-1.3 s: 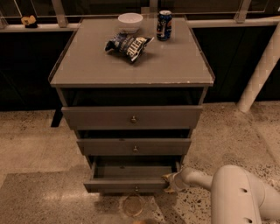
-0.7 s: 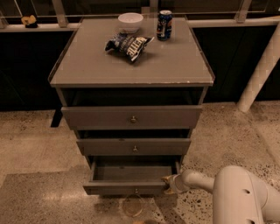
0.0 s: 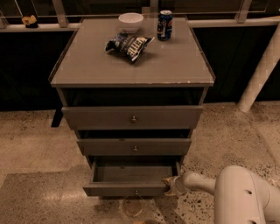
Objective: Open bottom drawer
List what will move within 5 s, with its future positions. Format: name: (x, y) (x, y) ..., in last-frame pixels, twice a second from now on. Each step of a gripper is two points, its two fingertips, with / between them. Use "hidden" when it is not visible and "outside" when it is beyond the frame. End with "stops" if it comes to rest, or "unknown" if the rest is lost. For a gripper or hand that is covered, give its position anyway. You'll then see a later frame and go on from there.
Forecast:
gray wooden drawer with brass knob: (133, 173) (133, 173) (133, 173) (133, 174) (133, 176) (133, 177) (133, 178) (133, 179) (133, 181) stops
robot gripper: (163, 180)/(165, 194) (163, 181)/(165, 194) (163, 181)/(165, 194) (163, 182)/(165, 196) (163, 185)/(165, 199) (163, 185)/(166, 199) (163, 187)/(166, 201) (163, 189)/(166, 203) (164, 191)/(166, 205) (164, 193)/(167, 207) (164, 193)/(167, 208)

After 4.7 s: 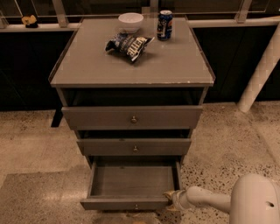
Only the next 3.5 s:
robot gripper: (164, 193)/(167, 208) (164, 194)/(167, 209) (164, 197)/(167, 211) (164, 198)/(167, 212) (164, 198)/(167, 212) (164, 198)/(167, 212) (164, 194)/(173, 217) (164, 189)/(178, 222)

